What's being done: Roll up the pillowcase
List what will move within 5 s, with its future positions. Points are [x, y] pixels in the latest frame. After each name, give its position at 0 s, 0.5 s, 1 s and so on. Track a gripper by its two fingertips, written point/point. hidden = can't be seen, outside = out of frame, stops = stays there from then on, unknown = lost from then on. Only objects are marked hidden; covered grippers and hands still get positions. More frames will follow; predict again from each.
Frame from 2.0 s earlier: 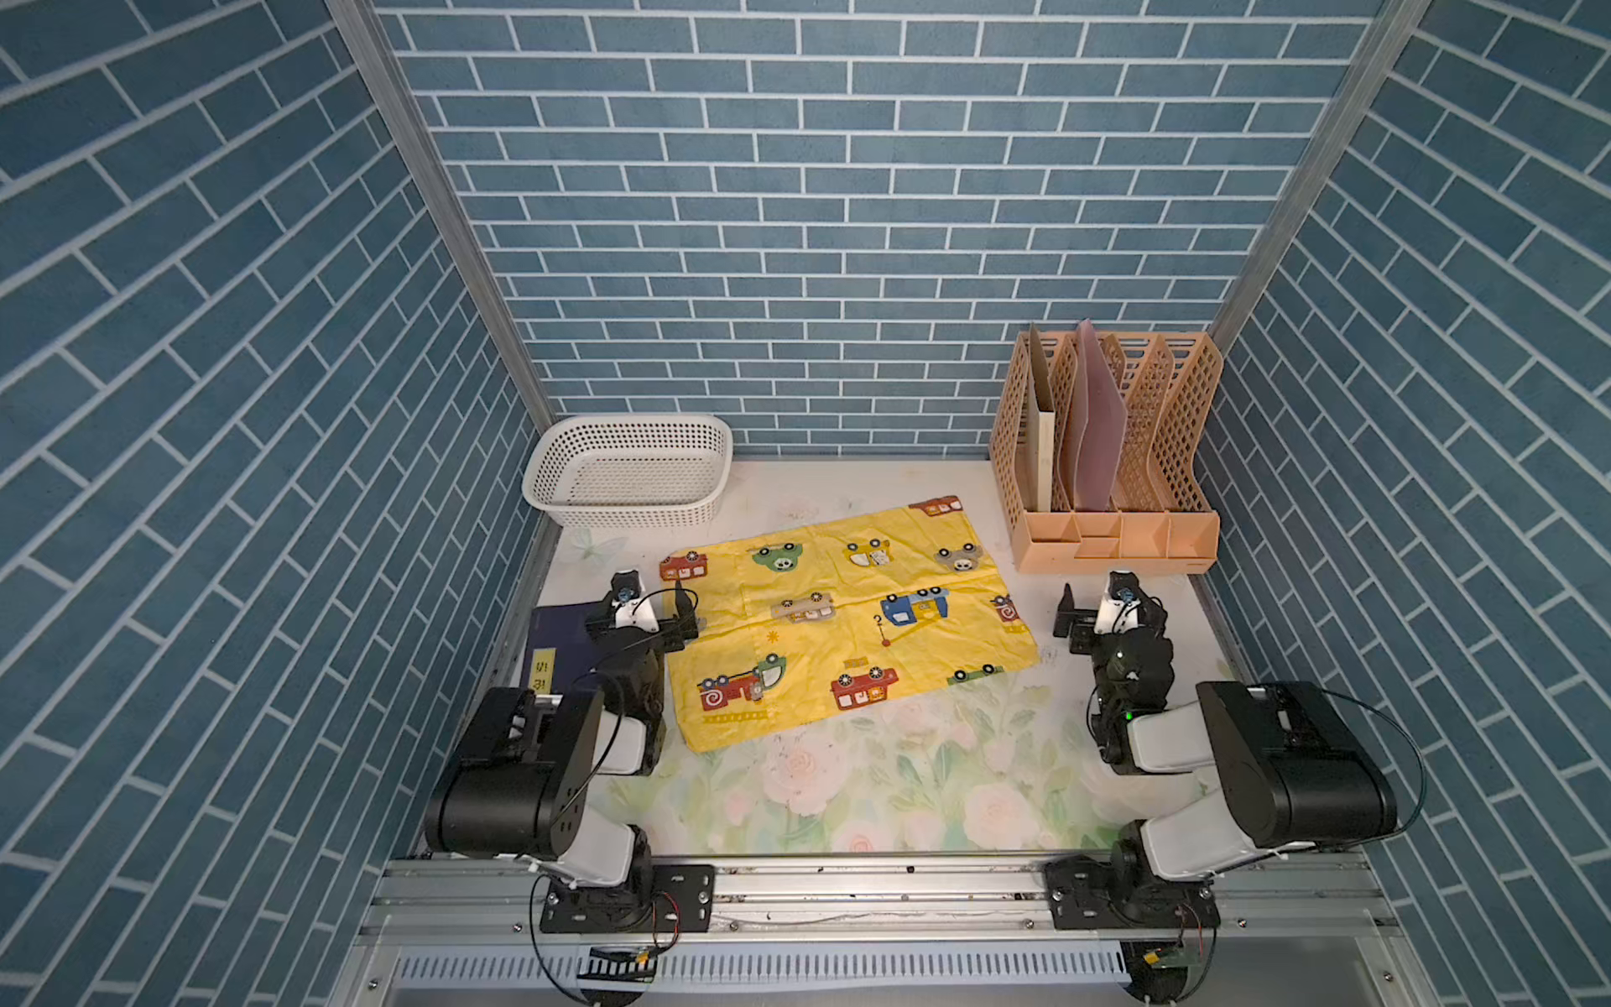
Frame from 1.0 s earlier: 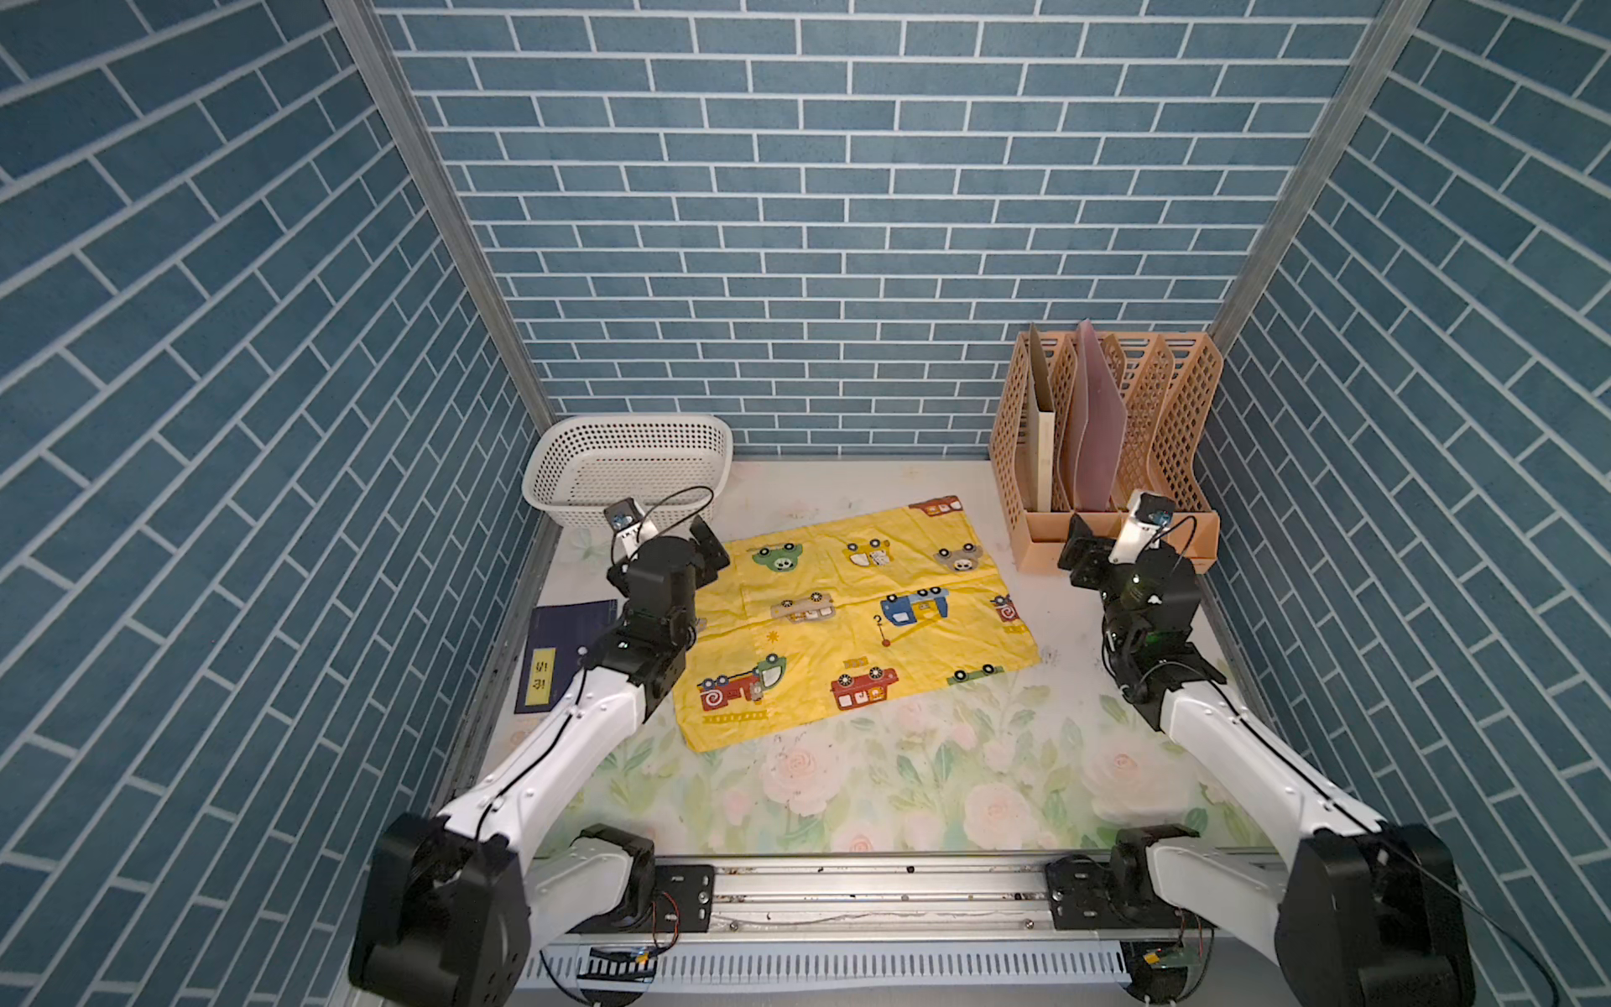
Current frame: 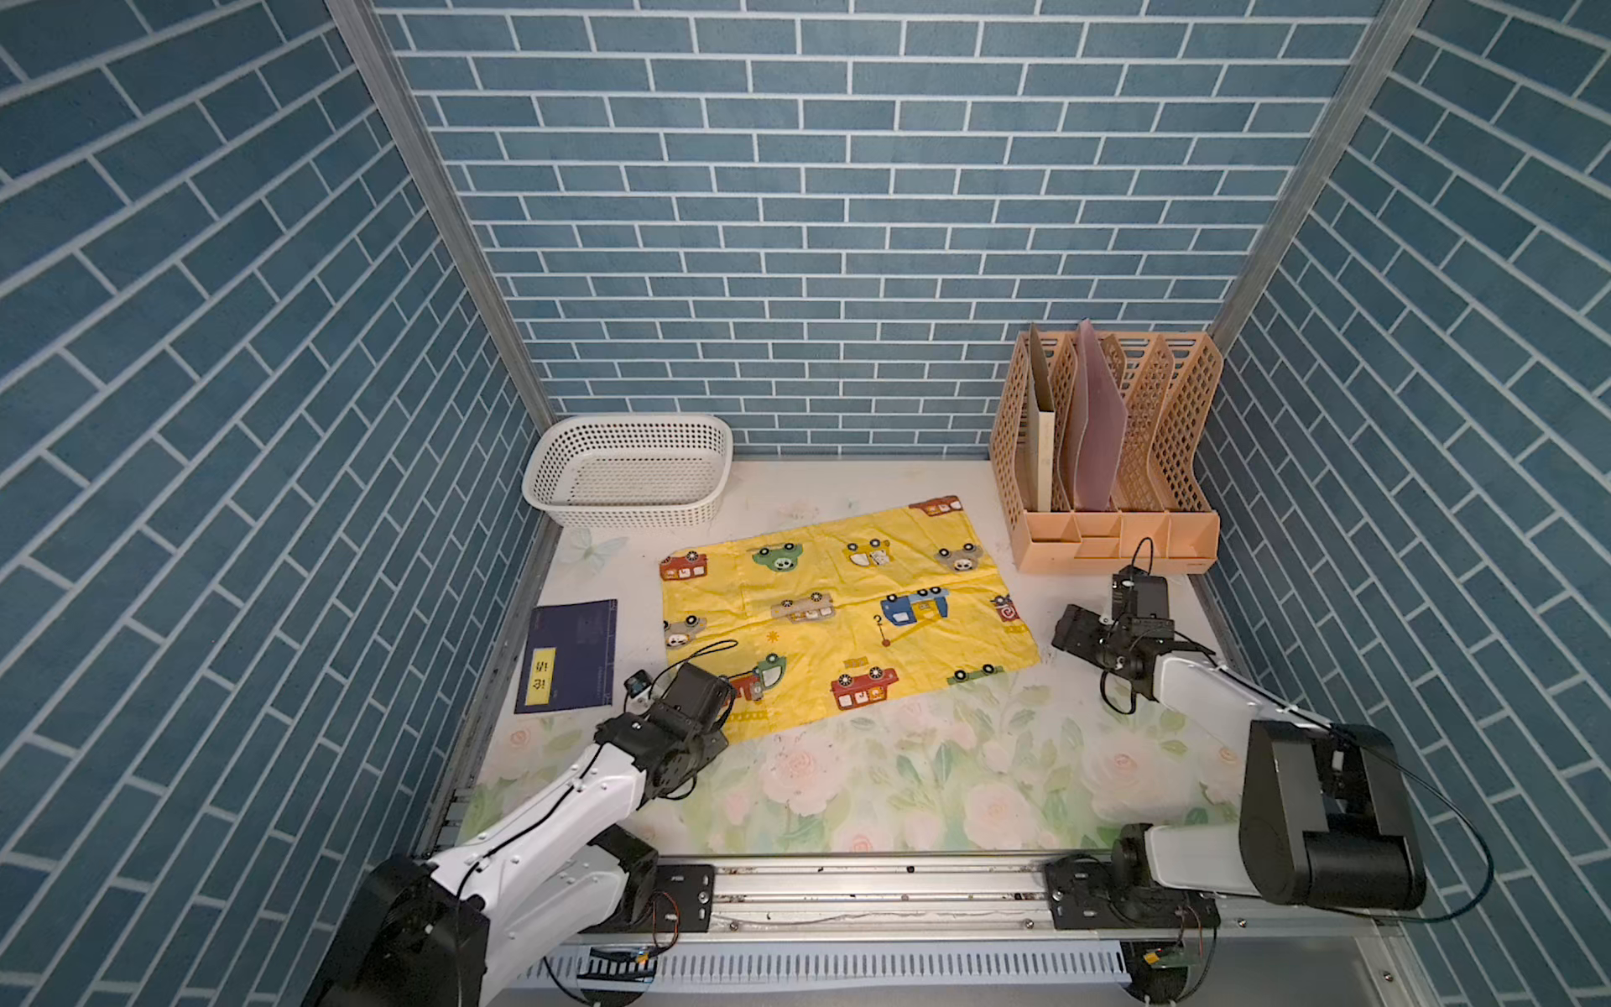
yellow car-print pillowcase: [841, 619] [841, 619] [841, 619] [842, 620] [849, 623] [851, 611] [851, 569] stops
robot's left gripper: [694, 750]/[699, 746] [695, 746]/[697, 745] [696, 740]/[697, 739] [696, 736]/[697, 736] [690, 725]/[691, 725] [691, 668]/[693, 667] [663, 577]/[664, 576] [682, 558]/[684, 558] [687, 540]/[688, 539] [649, 535]/[693, 510] [714, 569]/[715, 568]
robot's right gripper: [1059, 625]/[1107, 647] [1027, 630]/[1064, 644] [1006, 637]/[1026, 645] [1015, 649]/[1026, 651] [1041, 659]/[1042, 660] [1024, 617]/[1025, 617] [1013, 537]/[1015, 538] [999, 528]/[1000, 529] [996, 506]/[999, 508] [988, 493]/[1010, 504] [936, 538]/[937, 538]

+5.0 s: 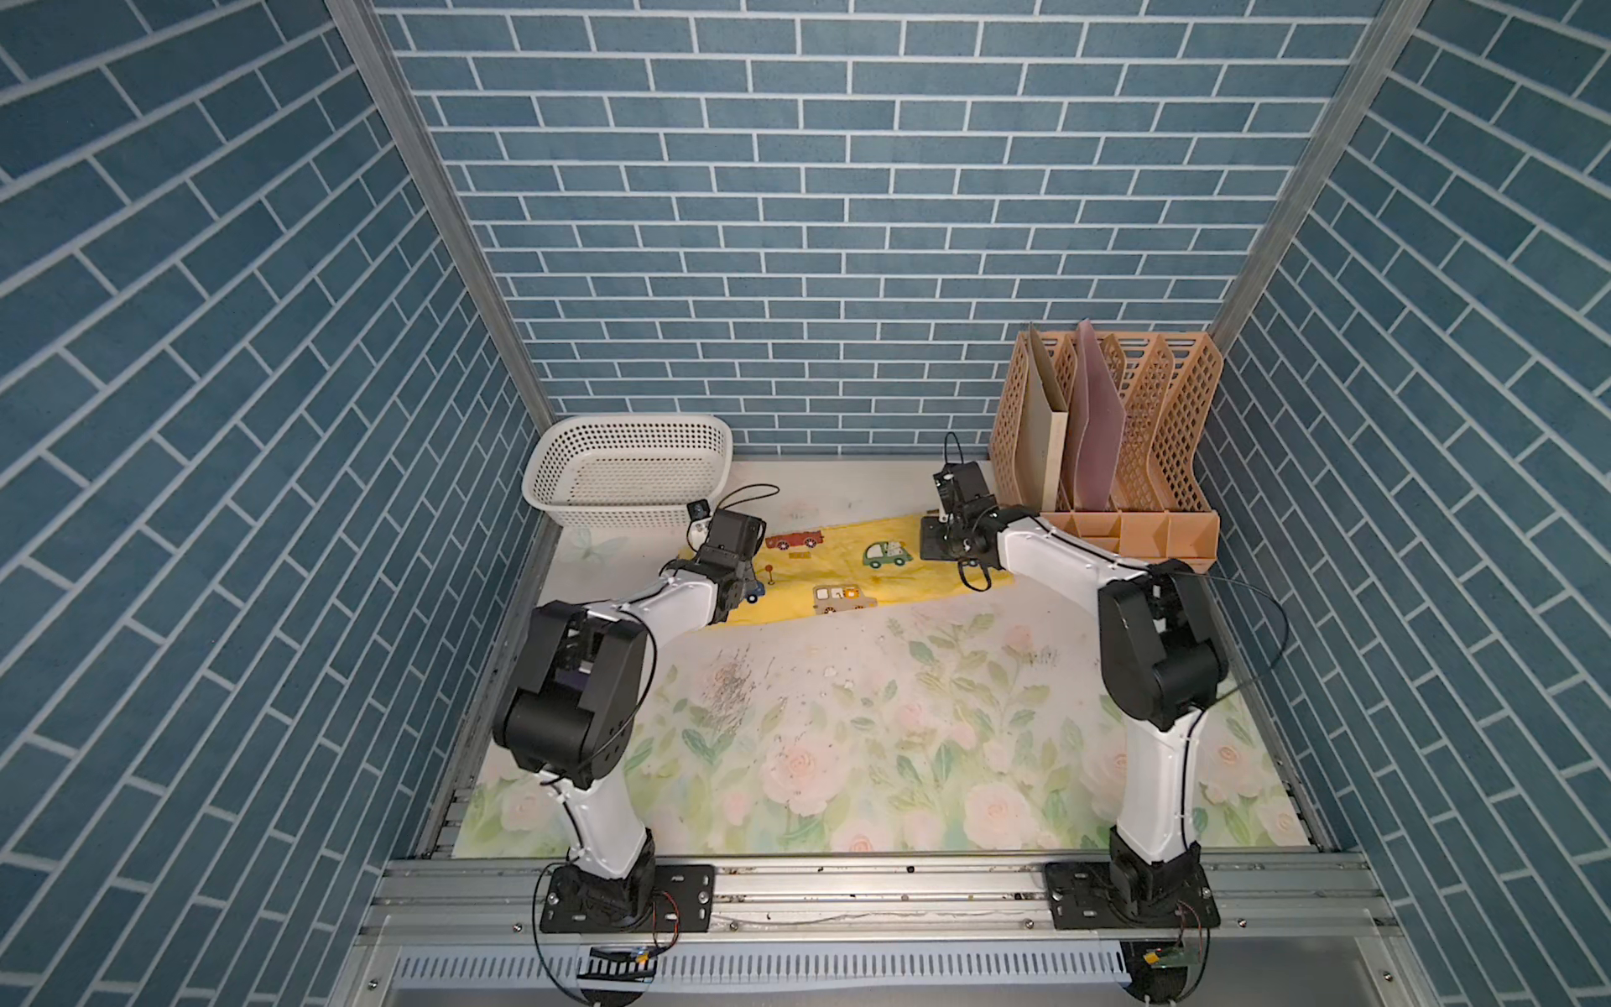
yellow car-print pillowcase: [843, 566] [843, 566] [853, 578] [868, 594] [869, 593] [871, 584] [872, 588] [878, 595] [886, 599] stops
robot's left gripper: [714, 569]/[715, 568] [707, 586]/[708, 586] [790, 639]/[791, 638] [764, 584]/[765, 583] [765, 635]/[767, 635] [801, 687]/[802, 687] [820, 591]/[821, 591] [832, 614]/[833, 614] [776, 637]/[777, 637] [752, 660]/[754, 660] [803, 650]/[804, 650]
robot's right gripper: [936, 538]/[937, 538] [922, 533]/[924, 533] [889, 503]/[890, 503] [885, 535]/[887, 535] [881, 585]/[882, 585] [839, 563]/[839, 563] [876, 630]/[877, 630] [895, 677]/[897, 676] [847, 768]/[868, 711] [881, 731]/[891, 697] [893, 732]/[893, 730]

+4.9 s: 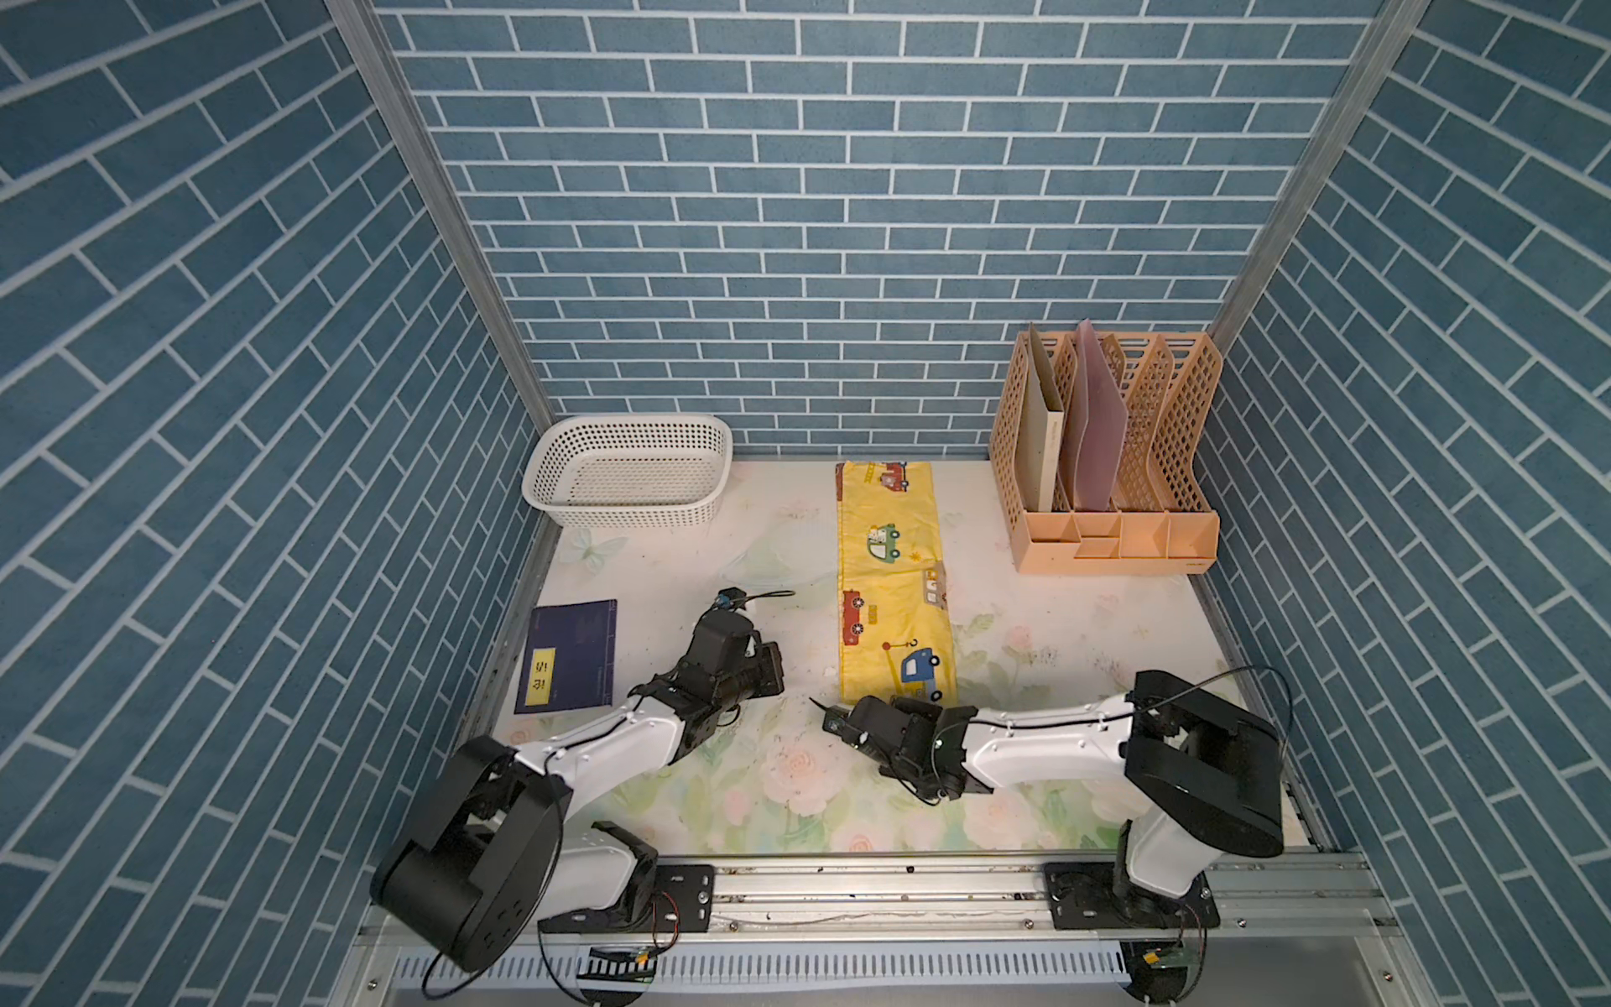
robot's left gripper: [780, 657]/[781, 657] [853, 668]/[854, 668] [858, 693]/[858, 693] [805, 598]/[806, 598] [866, 670]/[866, 671] [860, 638]/[861, 638] [834, 637]/[835, 637] [818, 616]/[819, 616] [811, 619]/[812, 619] [781, 630]/[782, 630] [782, 633]/[783, 633]
robot's right gripper: [897, 722]/[897, 720] [883, 750]/[883, 748] [871, 741]/[872, 740] [876, 698]/[876, 697] [876, 680]/[876, 678] [863, 736]/[884, 666] [894, 687]/[917, 645] [901, 674]/[902, 672] [914, 676]/[927, 657] [867, 741]/[890, 684] [893, 699]/[893, 699]

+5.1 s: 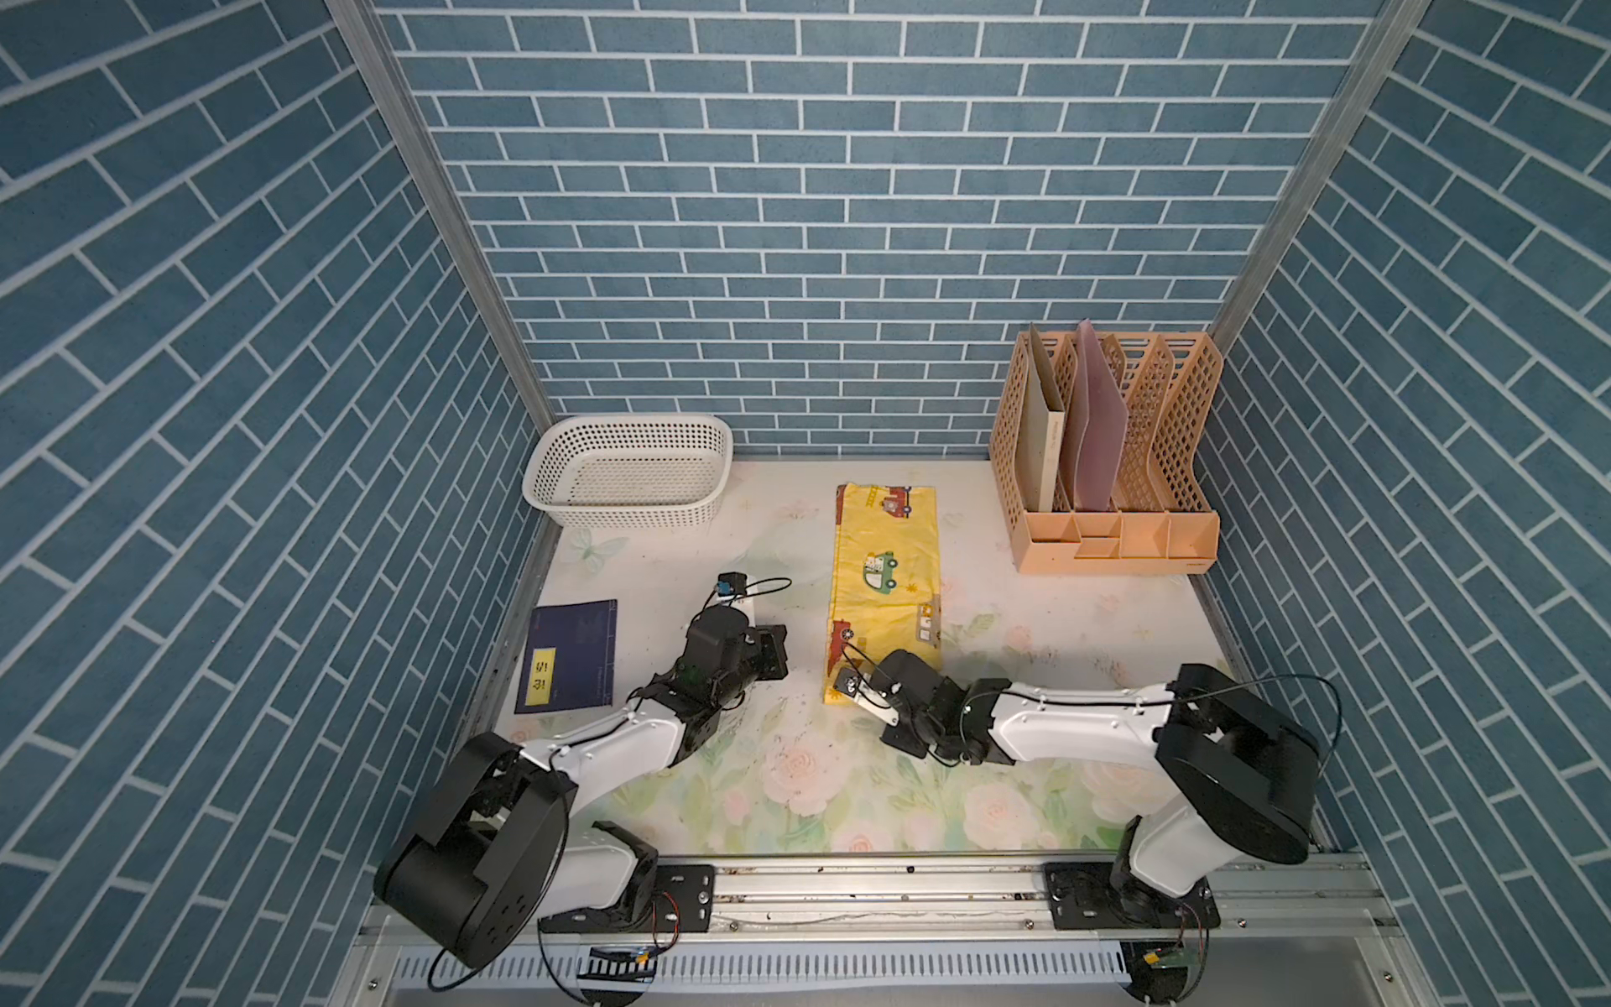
yellow car-print pillowcase: [886, 599] [873, 608] [876, 604] [873, 597] [873, 597] [871, 594] [848, 622] stops
robot's left gripper: [783, 630]/[784, 630] [785, 627]/[786, 627] [836, 643]/[837, 643] [834, 620]/[835, 620] [827, 618]/[828, 618] [791, 575]/[792, 575] [769, 598]/[770, 598] [763, 599]/[764, 599] [781, 616]/[782, 616] [819, 627]/[820, 627] [795, 602]/[796, 602]
robot's right gripper: [889, 703]/[889, 702] [870, 695]/[871, 694] [867, 668]/[877, 647] [851, 724]/[874, 655] [852, 700]/[872, 653] [871, 683]/[872, 681] [848, 688]/[849, 686] [845, 689]/[846, 687] [846, 686]/[862, 647] [862, 654]/[893, 593] [841, 716]/[860, 661]

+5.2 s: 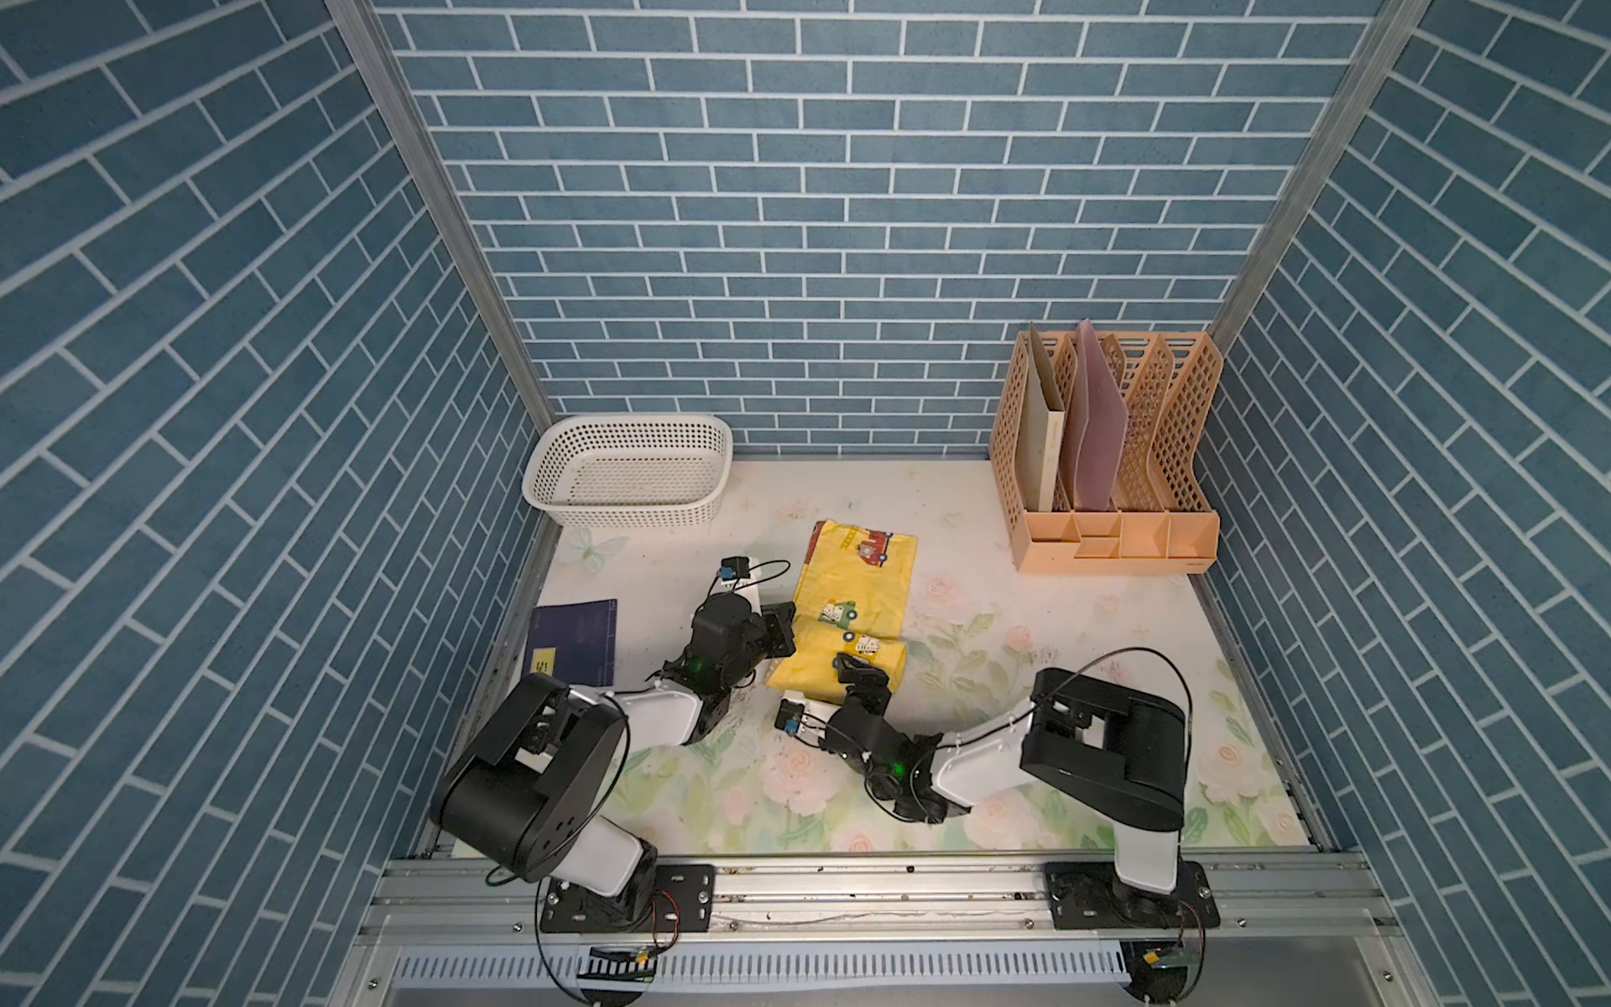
yellow car-print pillowcase: [848, 617] [846, 617] [827, 638] [827, 633] [826, 629] [825, 627] [822, 624] [813, 623] [795, 631] [780, 643] [780, 641]
robot's left gripper: [792, 606]/[793, 606] [778, 595]/[779, 595] [791, 631]/[791, 631] [771, 605]/[771, 605] [807, 642]/[808, 643] [792, 644]/[793, 643] [787, 643]/[787, 643] [787, 636]/[788, 636] [725, 607]/[726, 607] [699, 623]/[700, 623] [739, 654]/[740, 654]
robot's right gripper: [828, 698]/[844, 654] [839, 690]/[839, 688] [833, 686]/[833, 685] [844, 683]/[844, 682] [840, 671]/[841, 670] [843, 663]/[862, 617] [855, 717]/[865, 657] [832, 673]/[832, 667] [803, 669]/[803, 666] [789, 682]/[789, 681] [793, 675]/[799, 658]

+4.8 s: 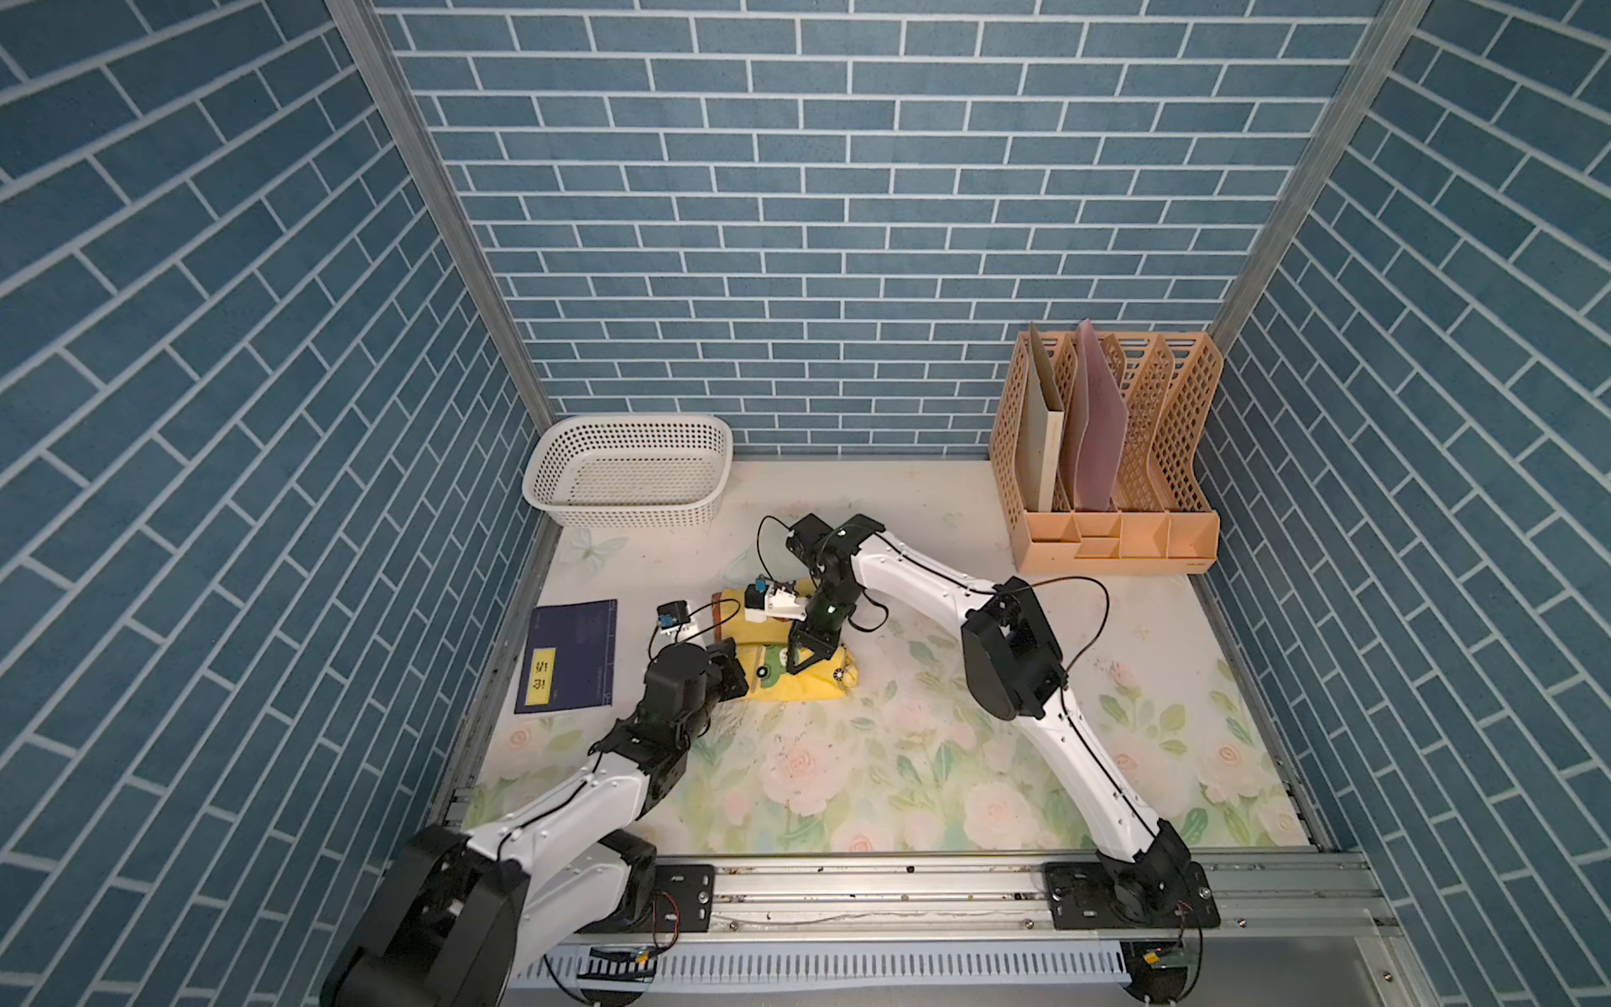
robot's left gripper: [731, 642]/[732, 642] [741, 647]/[742, 646] [739, 644]/[740, 644] [712, 625]/[713, 624] [698, 624]/[699, 624] [704, 617]/[705, 617] [744, 631]/[745, 631] [735, 637]/[736, 637] [733, 629]/[734, 629] [676, 615]/[677, 615] [677, 634]/[678, 633]
robot's right gripper: [791, 672]/[792, 668] [816, 682]/[830, 626] [811, 712]/[816, 653] [782, 659]/[782, 657] [792, 673]/[792, 670] [791, 671]/[793, 665] [799, 682]/[816, 638] [811, 731]/[816, 667] [784, 674]/[784, 668] stops

